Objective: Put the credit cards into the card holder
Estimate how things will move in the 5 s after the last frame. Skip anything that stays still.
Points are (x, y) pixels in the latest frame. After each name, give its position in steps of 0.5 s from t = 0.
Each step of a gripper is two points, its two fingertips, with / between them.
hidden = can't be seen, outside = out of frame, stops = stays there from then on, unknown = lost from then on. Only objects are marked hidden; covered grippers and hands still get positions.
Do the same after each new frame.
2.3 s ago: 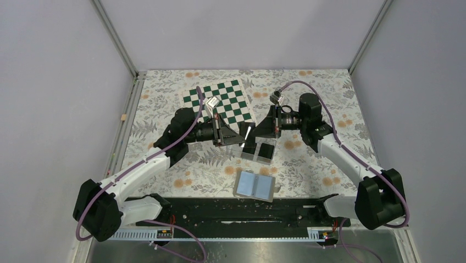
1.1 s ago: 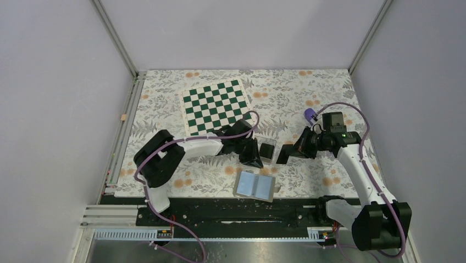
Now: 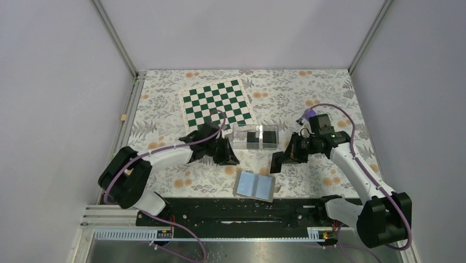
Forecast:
black credit card: (277, 162) (270, 171) (272, 175) (275, 178) (272, 176) (270, 176) (268, 179) stops
open blue-grey card holder: (255, 186) (256, 186) (262, 185) (270, 183) stops
robot's left gripper: (237, 163)/(239, 163) (228, 185)/(230, 184) (246, 188)/(247, 187) (251, 185)/(252, 184) (248, 189)/(248, 188) stops
robot's right gripper: (279, 161)/(279, 161) (271, 172)/(271, 172) (273, 172)/(273, 172) (277, 177)/(277, 177) (274, 174)/(274, 174) (272, 175)/(272, 175) (270, 179)/(270, 179) (270, 180)/(270, 180) (270, 182)/(270, 182) (268, 181)/(269, 181) (270, 182)/(276, 184)

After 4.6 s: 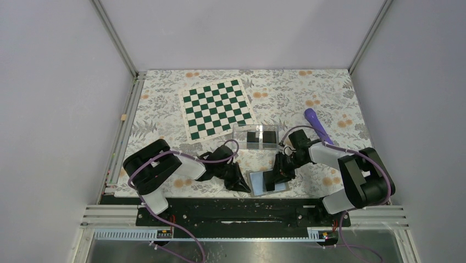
robot's left gripper: (250, 191)/(250, 191) (251, 190)/(251, 190) (251, 191)/(251, 190) (251, 191)/(251, 190) (251, 190)/(251, 190) (249, 190)/(249, 190) (249, 191)/(249, 190) (249, 191)/(249, 190) (248, 190)/(248, 190) (242, 176)/(245, 176) (259, 169)/(262, 169)

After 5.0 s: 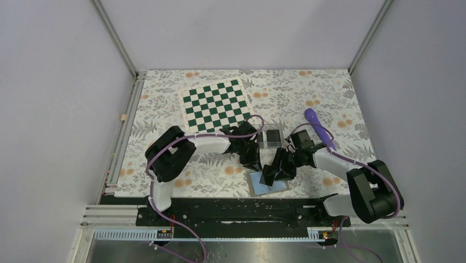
black credit card: (267, 175) (267, 175) (267, 174) (267, 179) (268, 184) (269, 186) (268, 188) (265, 188) stops
open blue-grey card holder: (268, 182) (268, 182) (267, 182) (268, 187) (269, 191) (269, 193) (267, 193) (264, 193) stops
robot's left gripper: (259, 170)/(261, 169) (263, 168)/(264, 168) (255, 168)/(257, 168) (240, 180)/(243, 180) (247, 184)/(248, 184) (249, 182)/(251, 182) (250, 182)/(251, 181) (245, 176)/(245, 176) (244, 177)/(246, 176) (239, 183)/(243, 182) (239, 197)/(244, 195)
robot's right gripper: (267, 174)/(275, 179) (266, 173)/(271, 177) (270, 174)/(270, 174) (269, 179)/(269, 179) (271, 183)/(271, 183) (272, 185)/(272, 185) (271, 187)/(271, 187) (266, 189)/(266, 189) stops

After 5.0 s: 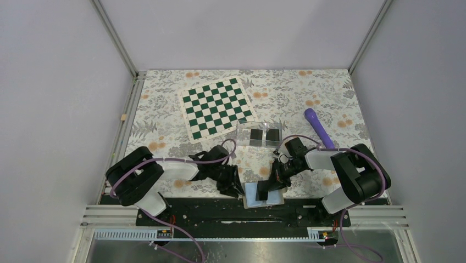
robot's left gripper: (239, 196)/(244, 194) (246, 199)/(249, 197) (247, 194)/(248, 194) (246, 192)/(247, 192) (246, 191)/(248, 191) (246, 191)/(248, 190) (248, 192)/(249, 192) (245, 184)/(249, 183) (253, 181)/(258, 181) (254, 183)/(258, 182) (257, 182)/(259, 182)

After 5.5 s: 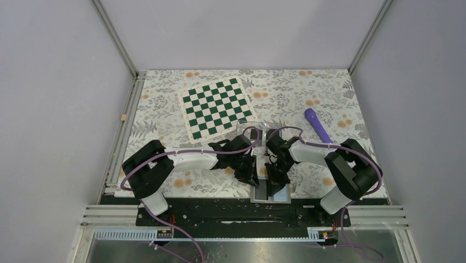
robot's left gripper: (256, 185)/(259, 184) (253, 187)/(257, 187) (255, 186)/(257, 186) (258, 186)/(261, 186) (247, 186)/(266, 189) (233, 175)/(253, 178) (232, 177)/(245, 174) (256, 181)/(262, 180) (255, 184)/(260, 184) (260, 184)/(264, 184) (262, 184)/(262, 184)

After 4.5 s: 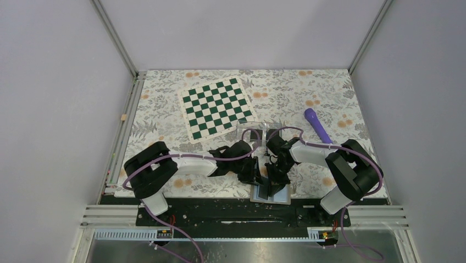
black credit card: (263, 189) (260, 187) (252, 185) (243, 182) (247, 182) stops
open blue-grey card holder: (270, 191) (266, 190) (256, 186) (242, 181) stops
robot's left gripper: (260, 184)/(264, 184) (262, 184)/(263, 184) (243, 178)/(243, 178) (240, 173)/(246, 175) (250, 182)/(264, 183) (248, 145)/(258, 140) (261, 131)/(269, 128) (265, 133)/(269, 131) (262, 134)/(266, 133) stops
robot's right gripper: (270, 195)/(270, 195) (269, 192)/(269, 192) (270, 182)/(271, 182) (273, 180)/(274, 180) (276, 177)/(277, 177) (278, 150)/(282, 151) (277, 132)/(284, 135) (277, 135)/(278, 136) stops

